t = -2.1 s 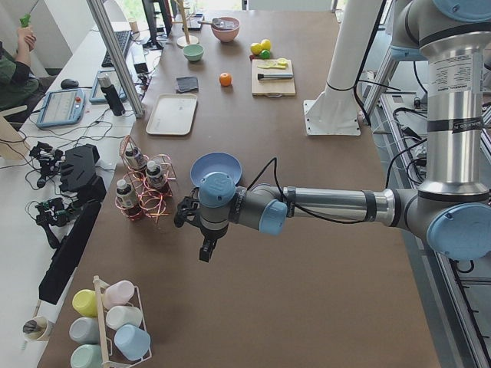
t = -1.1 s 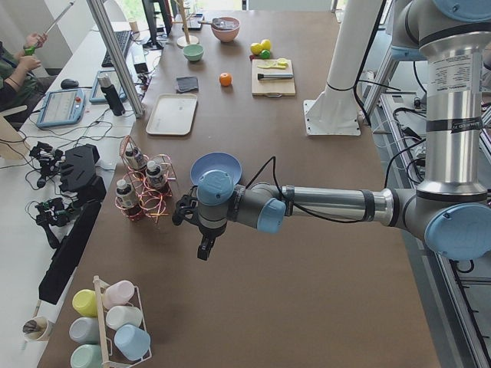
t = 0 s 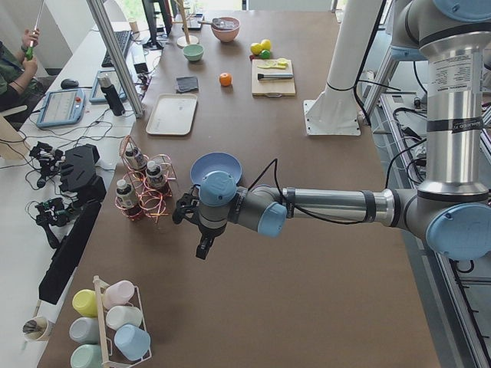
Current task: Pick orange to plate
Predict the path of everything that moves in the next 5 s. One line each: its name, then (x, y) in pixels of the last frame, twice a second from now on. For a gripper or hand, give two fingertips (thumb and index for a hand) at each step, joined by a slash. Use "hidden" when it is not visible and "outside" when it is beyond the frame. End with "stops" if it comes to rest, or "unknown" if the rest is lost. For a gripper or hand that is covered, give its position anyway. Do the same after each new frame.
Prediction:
human hand on the left: (29, 59)/(35, 58) (27, 59)/(34, 58) (25, 58)/(33, 58) (24, 58)/(32, 57) (24, 57)/(32, 56) (24, 56)/(32, 54) (20, 53)/(27, 52) (19, 42)/(26, 42) (21, 24)/(27, 26) (24, 12)/(30, 16) (30, 12)/(35, 15)
human hand on the right: (34, 31)/(39, 31) (32, 30)/(37, 31) (29, 29)/(35, 30) (28, 29)/(33, 30) (26, 27)/(31, 29) (25, 26)/(30, 28) (30, 29)/(35, 31) (35, 31)/(40, 33) (39, 31)/(45, 34) (43, 32)/(49, 37) (45, 34)/(51, 40)
robot's left gripper: (204, 253)/(215, 229) (203, 253)/(214, 228) (205, 255)/(216, 230) (208, 258)/(220, 233) (210, 259)/(221, 234) (209, 249)/(217, 225) (216, 225)/(220, 203) (221, 204)/(222, 184) (221, 203)/(222, 183) (220, 201)/(220, 186) (222, 191)/(222, 189)

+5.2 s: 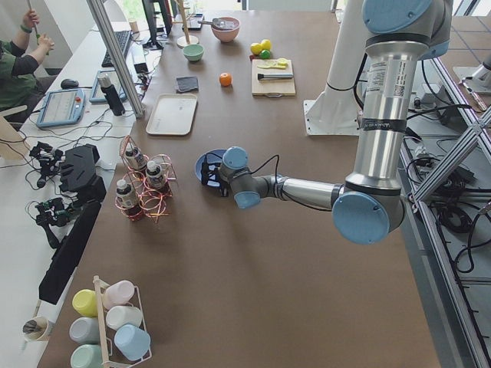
blue plate: (219, 168) (227, 144) (235, 120) (241, 109) (244, 110) stops
human hand on the left: (32, 11)/(37, 15) (23, 14)/(28, 17) (14, 17)/(19, 19) (12, 29)/(18, 31) (19, 51)/(26, 53) (22, 61)/(29, 64) (22, 61)/(29, 64) (17, 49)/(24, 51) stops
human hand on the right: (46, 35)/(52, 41) (59, 34)/(64, 40) (72, 32)/(77, 38) (69, 26)/(73, 31) (47, 16)/(51, 19) (40, 20)/(45, 21) (45, 37)/(51, 35) (40, 55)/(47, 57) (40, 65)/(48, 70) (43, 73)/(50, 78) (44, 77)/(51, 82)
robot's left gripper: (221, 189)/(221, 187) (215, 163)/(215, 162) (232, 131)/(232, 131) (251, 123)/(251, 122) (250, 125)/(249, 122) (240, 127)/(237, 113) (231, 127)/(228, 111) (228, 130)/(225, 114) (227, 131)/(225, 115) (226, 131)/(224, 115) (219, 136)/(219, 120)
robot's right gripper: (240, 4)/outside (238, 4)/outside (229, 12)/(231, 6) (224, 25)/(226, 19) (222, 32)/(225, 26) (223, 41)/(225, 34) (225, 64)/(227, 56) (224, 78)/(226, 70) (223, 84)/(225, 75) (223, 83)/(224, 77) (226, 78)/(228, 71)

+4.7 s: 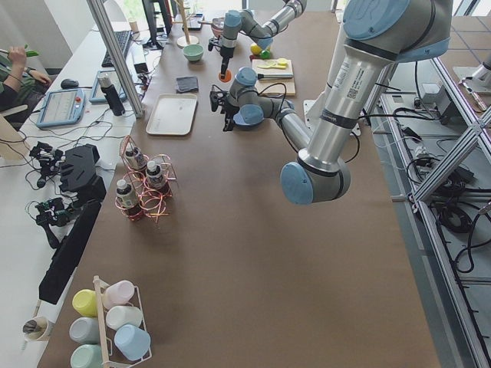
orange: (225, 75) (233, 86) (241, 96) (245, 103) (245, 108) stops
human hand on the left: (17, 48)/(25, 49) (17, 50)/(25, 50) (16, 51)/(25, 52) (18, 55)/(26, 57) (21, 64)/(28, 67) (18, 66)/(24, 71) (9, 63)/(15, 68) (12, 52)/(19, 54) (15, 43)/(24, 44) (15, 53)/(22, 56) (15, 64)/(21, 68)
human hand on the right: (44, 77)/(51, 82) (44, 77)/(51, 82) (44, 77)/(51, 82) (43, 68)/(49, 72) (39, 50)/(44, 52) (39, 45)/(44, 46) (43, 49)/(48, 52) stops
robot's left gripper: (224, 131)/(222, 115) (212, 145)/(215, 130) (204, 169)/(212, 155) (202, 181)/(210, 166) (202, 183)/(210, 168) (202, 184)/(209, 169) (200, 192)/(209, 177) (187, 230)/(201, 212) (196, 256)/(210, 233) (215, 276)/(226, 251) (227, 283)/(236, 257)
robot's right gripper: (223, 80)/(225, 74) (231, 83)/(233, 76) (242, 100)/(243, 92) (243, 110)/(244, 102) (243, 115)/(244, 106) (243, 112)/(244, 102) (240, 85)/(243, 75) (233, 44)/(233, 34) (237, 8)/(237, 1) outside (247, 3)/outside

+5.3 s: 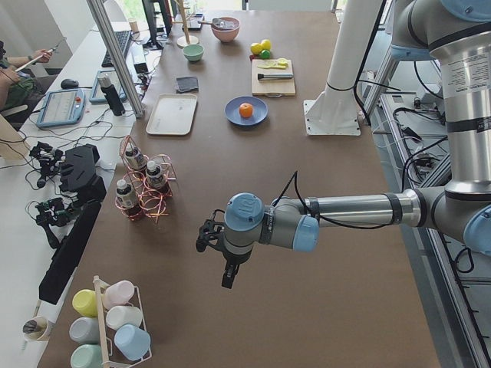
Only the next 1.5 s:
robot's left gripper: (228, 282)/(238, 255) (225, 278)/(233, 250) (223, 271)/(230, 244) (222, 270)/(229, 243)

